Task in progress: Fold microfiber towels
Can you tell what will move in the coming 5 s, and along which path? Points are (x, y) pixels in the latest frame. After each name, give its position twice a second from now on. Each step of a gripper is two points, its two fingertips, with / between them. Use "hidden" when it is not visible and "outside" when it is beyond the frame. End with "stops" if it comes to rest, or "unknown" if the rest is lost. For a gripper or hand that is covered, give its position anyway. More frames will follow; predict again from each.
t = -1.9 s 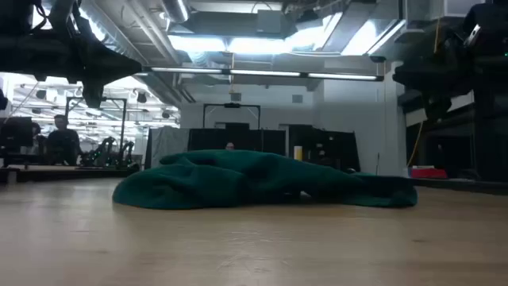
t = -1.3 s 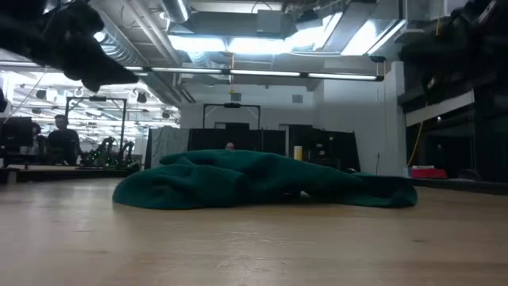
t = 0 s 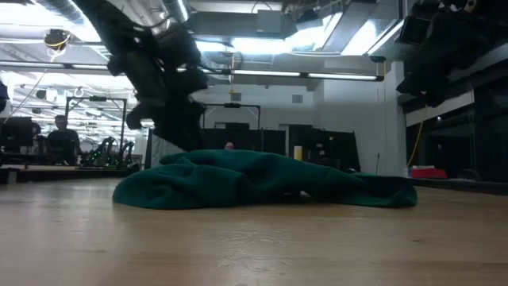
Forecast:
robot's left gripper: (205, 154)/(197, 156) (203, 164)/(194, 167) (202, 166)/(194, 168) (194, 179)/(194, 179) (195, 186)/(187, 188) (201, 183)/(193, 186) (211, 169)/(205, 171) (212, 169)/(207, 171) (209, 171)/(209, 171) (206, 166)/(206, 166) (205, 161)/(205, 161)
robot's right gripper: (406, 71)/(398, 91) (407, 74)/(401, 94) (411, 91)/(406, 108) (418, 99)/(412, 117) (416, 98)/(411, 117) (413, 96)/(409, 114) (413, 95)/(409, 114) (412, 96)/(408, 113) (413, 102)/(409, 118) (404, 155)/(404, 166) (389, 180)/(394, 186)

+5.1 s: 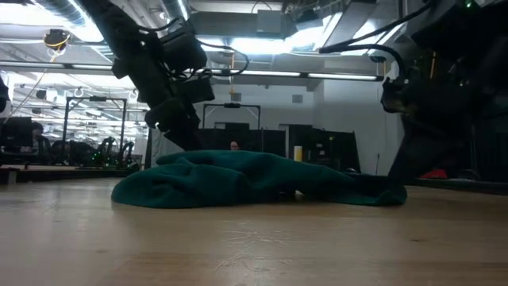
green microfiber towel: (250, 181) (250, 180) (241, 177) (233, 174) (228, 171) (228, 170) (228, 170) (221, 168) stops
robot's left gripper: (204, 161)/(204, 161) (204, 150)/(204, 150) (201, 145)/(201, 145) (207, 140)/(207, 140) (208, 137)/(208, 137) (211, 133)/(211, 133) (212, 133)/(212, 133) (200, 130)/(200, 130) (202, 130)/(202, 130) (204, 128)/(204, 128) (205, 127)/(205, 127)
robot's right gripper: (388, 181)/(393, 186) (387, 185)/(392, 190) (357, 193)/(365, 201) (350, 191)/(357, 201) (341, 181)/(349, 192) (308, 169)/(313, 182) (297, 189)/(302, 196) (295, 174)/(300, 180) (303, 178)/(310, 178) (303, 181)/(307, 181) (303, 183)/(306, 182)

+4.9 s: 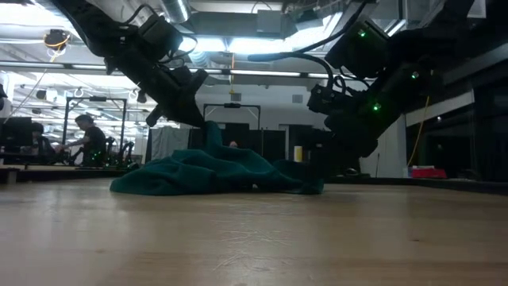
green microfiber towel: (220, 168) (220, 168) (230, 157) (242, 142) (267, 116) (268, 104) (269, 98) (264, 117) (259, 136) (258, 156) (269, 183)
robot's left gripper: (205, 127)/(205, 127) (206, 126)/(206, 126) (181, 110)/(181, 110) (202, 70)/(202, 70) (197, 30)/(197, 30) (156, 18)/(156, 18) outside outside (100, 40)/(100, 40) (115, 63)/(116, 62) (126, 69)/(131, 66)
robot's right gripper: (303, 183)/(306, 182) (297, 195)/(300, 193) (341, 181)/(341, 180) (344, 81)/(344, 81) (358, 46)/(358, 46) (405, 34)/(405, 34) outside (478, 10)/(478, 10) (413, 66)/(413, 66) (412, 83)/(412, 83) (407, 86)/(405, 86)

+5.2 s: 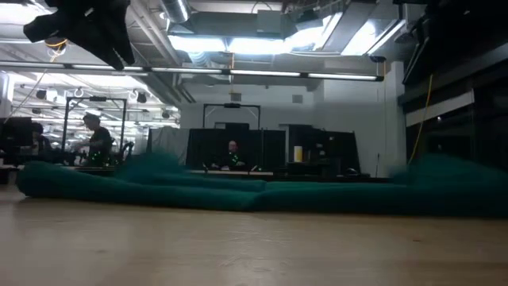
green microfiber towel: (274, 193) (274, 195) (274, 195) (274, 195) (274, 195) (274, 195) (275, 195) (279, 195) (284, 195) stops
robot's left gripper: (123, 70)/(133, 65) (142, 65)/(147, 61) (158, 86)/(159, 86) (156, 92)/(156, 92) (150, 93)/(150, 93) (148, 92)/(148, 92) (148, 87)/(148, 87) (126, 112)/(126, 112) (132, 149)/(132, 149) (93, 176)/(93, 176) (80, 197)/(80, 197)
robot's right gripper: (408, 86)/(405, 86) (429, 74)/(425, 78) (378, 108)/(379, 111) (362, 138)/(366, 144) (382, 167)/(387, 173) (374, 187)/(379, 192) (371, 191)/(372, 193) (379, 195)/(379, 195) (380, 190)/(380, 190) (378, 189)/(378, 189) (387, 192)/(387, 192)

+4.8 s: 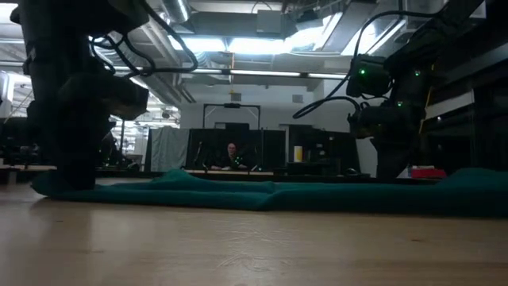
green microfiber towel: (284, 195) (284, 195) (283, 195) (283, 195) (283, 195) (283, 195) (283, 195) (283, 195) (278, 194) (270, 192) (271, 190)
robot's left gripper: (85, 194)/(85, 194) (79, 197)/(79, 197) (82, 196)/(82, 196) (132, 145)/(132, 145) (143, 113)/(143, 113) (144, 110)/(144, 110) (144, 110)/(144, 110) (144, 110)/(144, 110) (144, 110)/(144, 110) (141, 112)/(141, 112) (141, 114)/(141, 114)
robot's right gripper: (379, 189)/(379, 189) (399, 194)/(399, 194) (399, 157)/(401, 158) (406, 154)/(408, 157) (407, 172)/(417, 182) (409, 183)/(415, 189) (408, 185)/(409, 186) (407, 188)/(415, 195) (403, 190)/(404, 190) (375, 168)/(375, 168) (377, 168)/(377, 168)

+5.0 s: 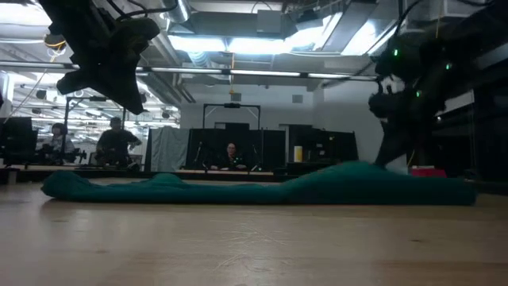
robot's left gripper: (141, 114)/(141, 114) (142, 113)/(142, 113) (144, 110)/(144, 110) (144, 111)/(145, 111) (154, 106)/(154, 106) (136, 113)/(136, 113) (148, 135)/(152, 132) (152, 176)/(158, 172) (170, 174)/(173, 171) (170, 186)/(173, 182) (171, 179)/(171, 179)
robot's right gripper: (377, 168)/(377, 168) (376, 174)/(376, 174) (376, 180)/(376, 180) (355, 165)/(355, 165) (347, 163)/(349, 164) (342, 146)/(351, 152) (344, 77)/(348, 90) (353, 51)/(354, 70) stops

